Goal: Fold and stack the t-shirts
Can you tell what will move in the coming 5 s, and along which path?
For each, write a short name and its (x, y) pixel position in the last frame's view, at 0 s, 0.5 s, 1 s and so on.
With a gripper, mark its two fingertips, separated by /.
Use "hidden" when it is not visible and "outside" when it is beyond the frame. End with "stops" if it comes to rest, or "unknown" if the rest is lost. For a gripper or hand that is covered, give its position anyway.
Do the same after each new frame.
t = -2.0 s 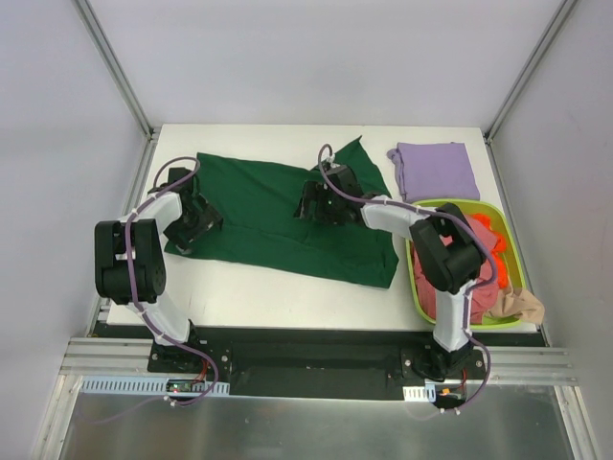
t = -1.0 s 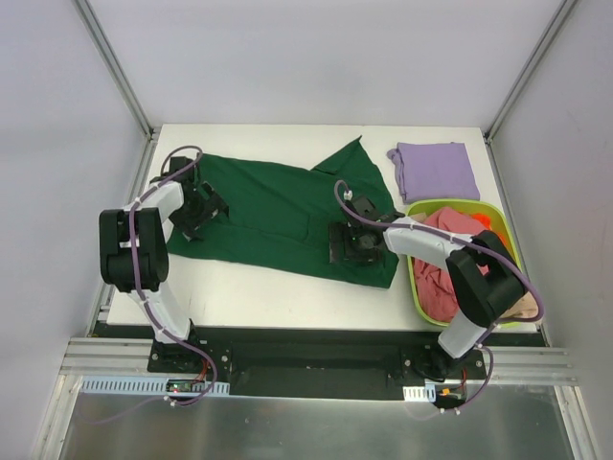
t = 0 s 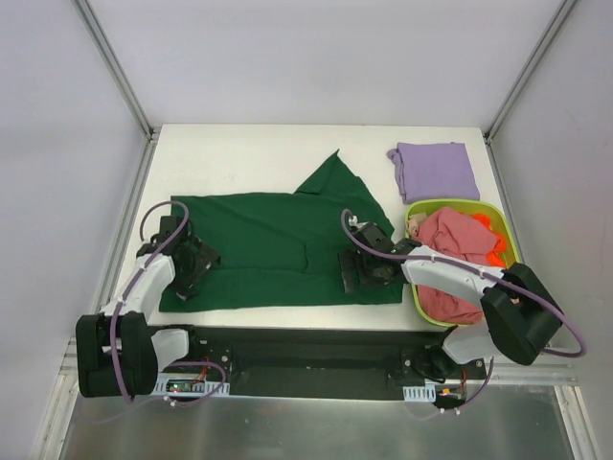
dark green t-shirt: (289, 246) (289, 246) (289, 246) (289, 246) (289, 246) (289, 246) (290, 247) (291, 253) (289, 263) stops
robot's left gripper: (196, 291)/(217, 265) (174, 225)/(194, 198) (167, 197)/(185, 179) (172, 207)/(183, 197) (174, 208)/(183, 201) (179, 202)/(179, 202) (179, 208)/(179, 208) (180, 232)/(180, 232) (177, 236)/(177, 236) (173, 234)/(173, 234) (173, 242)/(173, 242)
robot's right gripper: (347, 287)/(376, 281) (344, 203)/(377, 200) (330, 150)/(359, 154) (322, 147)/(345, 158) (321, 138)/(335, 149) (332, 148)/(332, 148) (337, 155)/(337, 155) (356, 183)/(356, 183) (372, 209)/(372, 209) (368, 237)/(368, 237) (371, 245)/(371, 245)

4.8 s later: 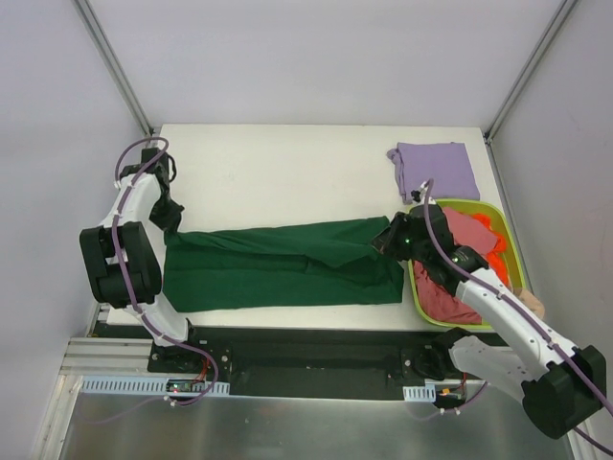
robot's left gripper: (172, 234)/(172, 234) (164, 264)/(186, 242) (205, 242)/(233, 224) (233, 243)/(263, 230) (218, 258)/(247, 244) (209, 264)/(236, 247) stops
robot's right gripper: (372, 241)/(372, 241) (383, 266)/(383, 266) (382, 243)/(383, 243) (368, 222)/(384, 226) (343, 261)/(366, 260) (331, 270)/(347, 271) (330, 266)/(341, 268) (334, 268)/(336, 268) (329, 264)/(329, 264) (314, 283)/(314, 283) (312, 278)/(312, 278)

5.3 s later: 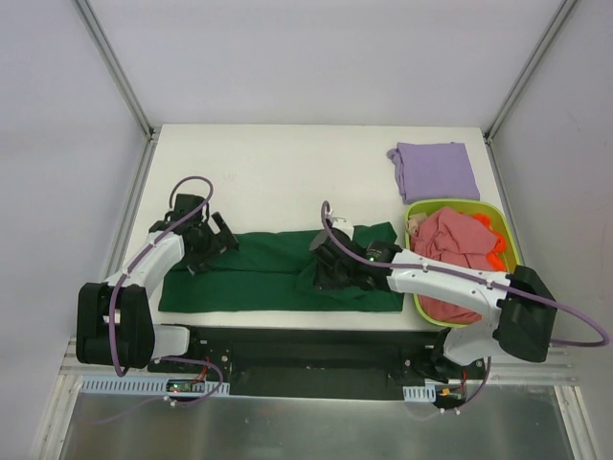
dark green t-shirt: (284, 270) (284, 270) (284, 270) (284, 270) (284, 270) (284, 270) (284, 270) (284, 270) (284, 270) (284, 268) (284, 255)
robot's right gripper: (315, 283)/(318, 283) (312, 291)/(339, 284) (344, 295)/(373, 288) (335, 298)/(359, 296) (349, 299)/(355, 299) (361, 303)/(384, 305) (319, 295)/(344, 292) (325, 295)/(351, 297) (332, 287)/(358, 286) (343, 273)/(374, 275) (340, 228)/(368, 227)

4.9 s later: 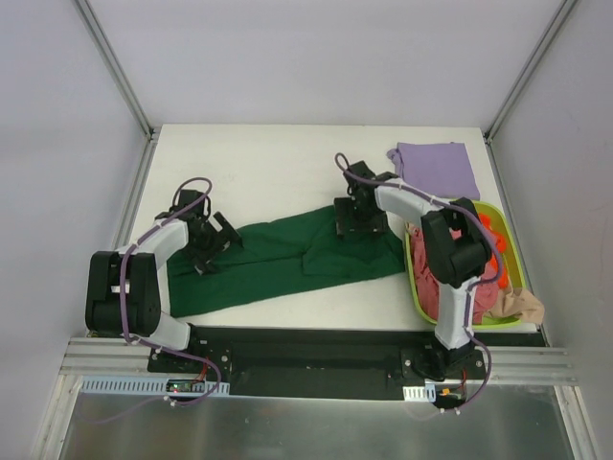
dark green t-shirt: (285, 259) (278, 241) (278, 241) (278, 244) (287, 239) (306, 221) (309, 214) stops
robot's left gripper: (220, 269)/(243, 248) (232, 274)/(255, 252) (236, 256)/(262, 241) (226, 269)/(253, 254) (253, 281)/(279, 266) (290, 269)/(316, 255) (288, 254)/(315, 243) (244, 295)/(271, 284) (249, 297)/(268, 290) (261, 296)/(265, 294) (261, 299)/(261, 299)
robot's right gripper: (343, 238)/(372, 237) (324, 190)/(350, 187) (332, 189)/(359, 188) (293, 232)/(318, 229) (306, 204)/(329, 207) (315, 170)/(335, 177) (333, 163)/(358, 168) (327, 266)/(354, 263) (320, 299)/(347, 297) (327, 301)/(341, 301) (334, 309)/(335, 309)

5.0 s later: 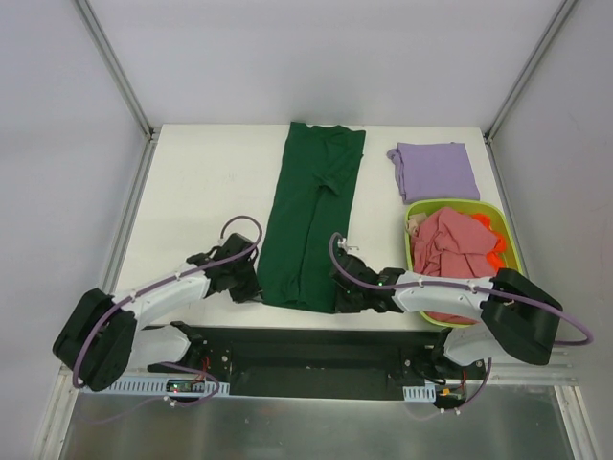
dark green t-shirt: (310, 217) (313, 227) (316, 222) (317, 211) (317, 206) (317, 204) (317, 204) (317, 204) (320, 196) stops
robot's left gripper: (262, 298)/(262, 298) (263, 304)/(263, 304) (267, 270)/(267, 270) (273, 226)/(273, 226) (283, 208)/(283, 208) (281, 211)/(285, 209) (259, 222)/(283, 210) (245, 264)/(270, 250) (245, 265)/(269, 251) (258, 244)/(275, 234) (271, 240)/(277, 237)
robot's right gripper: (334, 308)/(335, 308) (323, 333)/(324, 333) (337, 297)/(337, 297) (345, 249)/(345, 249) (349, 232)/(349, 232) (347, 224)/(352, 224) (331, 228)/(357, 227) (299, 232)/(324, 228) (312, 193)/(337, 192) (337, 225)/(360, 221) (335, 252)/(357, 252)

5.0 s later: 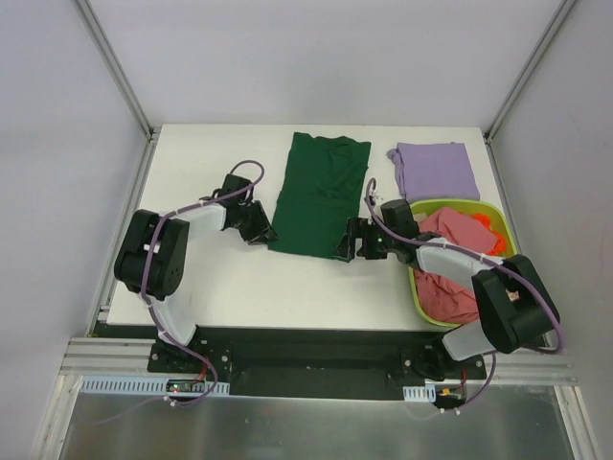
dark green t-shirt: (320, 196) (316, 214) (312, 231) (310, 255) (310, 252) (310, 250) (311, 248) (313, 246) (316, 244) (317, 243) (322, 248)
robot's left gripper: (272, 240)/(277, 237) (276, 240)/(276, 240) (264, 264)/(264, 264) (240, 268)/(240, 268) (239, 256)/(239, 256) (257, 221)/(257, 221) (275, 200)/(275, 200) (289, 197)/(289, 197) (276, 197)/(300, 185) (277, 243)/(303, 233) (284, 262)/(310, 253)
robot's right gripper: (335, 252)/(357, 253) (335, 256)/(345, 255) (335, 278)/(336, 277) (324, 317)/(325, 316) (325, 303)/(326, 303) (339, 271)/(340, 271) (349, 249)/(350, 250) (352, 245)/(354, 246) (356, 227)/(374, 234) (331, 232)/(351, 239) (334, 225)/(358, 231)

